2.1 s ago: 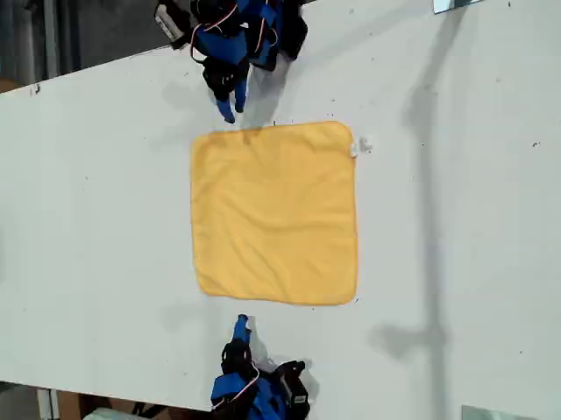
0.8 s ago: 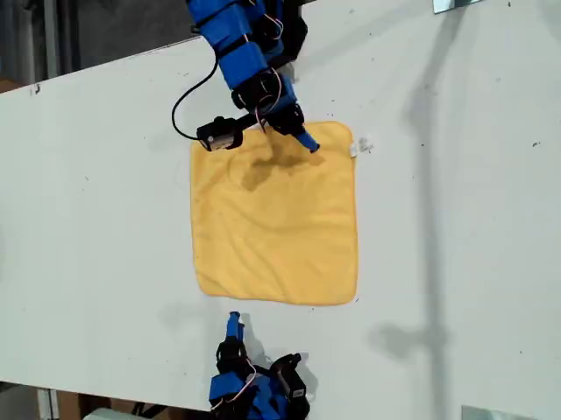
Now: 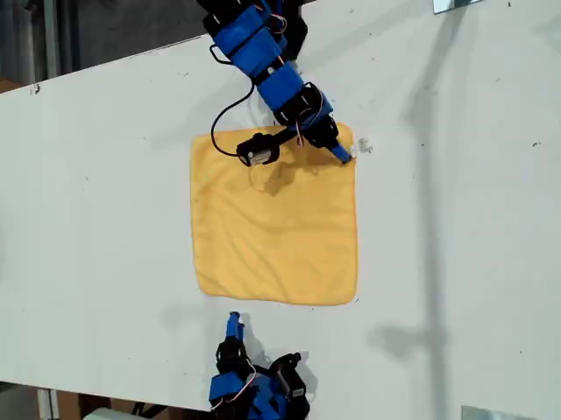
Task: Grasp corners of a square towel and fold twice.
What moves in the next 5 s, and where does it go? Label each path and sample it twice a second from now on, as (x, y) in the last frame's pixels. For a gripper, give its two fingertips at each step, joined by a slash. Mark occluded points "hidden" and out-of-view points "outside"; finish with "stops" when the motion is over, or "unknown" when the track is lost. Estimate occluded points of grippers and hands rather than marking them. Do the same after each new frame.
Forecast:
yellow towel: (275, 213) (274, 212) (273, 212) (274, 212) (275, 211) (274, 211) (264, 211) (244, 212) (224, 212) stops
robot's left gripper: (238, 320)/(237, 314) (251, 320)/(250, 316) (295, 298)/(298, 288) (331, 285)/(338, 271) (339, 281)/(348, 267) (348, 276)/(349, 275) (327, 274)/(327, 274) (251, 274)/(251, 274) (196, 277)/(196, 277) (194, 282)/(194, 281) (212, 292)/(212, 292)
robot's right gripper: (323, 123)/(336, 150) (324, 126)/(324, 126) (326, 128)/(326, 129) (327, 129)/(327, 129) (327, 129)/(327, 129) (328, 129)/(328, 129) (299, 140)/(299, 140) (224, 150)/(224, 150) (171, 146)/(171, 146) (184, 158)/(184, 159) (190, 151)/(190, 151)

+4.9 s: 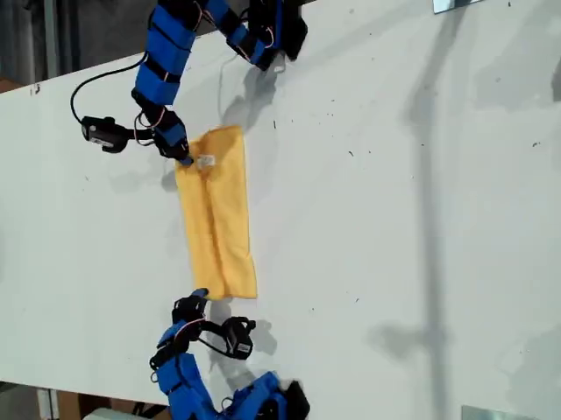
yellow towel: (218, 213) (222, 210) (223, 210) (224, 210) (225, 211) (226, 217) (224, 217) (220, 202) (213, 165) (206, 162) (203, 190)
robot's left gripper: (202, 290)/(202, 290) (231, 287)/(231, 287) (234, 287)/(234, 287) (234, 287)/(235, 278) (235, 299)/(233, 288) (233, 313)/(228, 304) (232, 314)/(227, 305) (232, 317)/(226, 308) stops
robot's right gripper: (186, 156)/(186, 156) (211, 138)/(211, 138) (226, 138)/(226, 138) (229, 125)/(229, 150) (222, 110)/(220, 138) (226, 125)/(228, 153) (222, 139)/(225, 163) (218, 121)/(218, 122) (214, 79)/(214, 80) (181, 100)/(181, 101) (166, 175)/(166, 176)

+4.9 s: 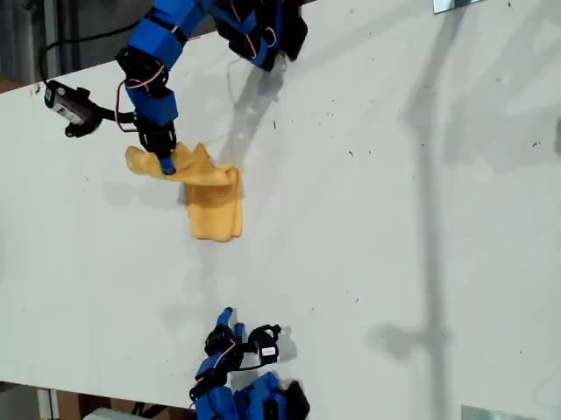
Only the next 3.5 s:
yellow towel: (202, 189) (208, 199) (210, 203) (210, 206) (212, 219) stops
robot's left gripper: (236, 318)/(230, 309) (235, 318)/(230, 309) (236, 318)/(230, 309) (236, 318)/(230, 309) (235, 318)/(230, 309) (233, 317)/(227, 308) (251, 320)/(247, 312) (259, 323)/(256, 315)
robot's right gripper: (165, 166)/(165, 167) (185, 204)/(186, 205) (202, 213)/(206, 226) (181, 212)/(190, 235) (178, 184)/(184, 204) (214, 119)/(207, 141) (239, 113)/(233, 124) (257, 109)/(254, 115)

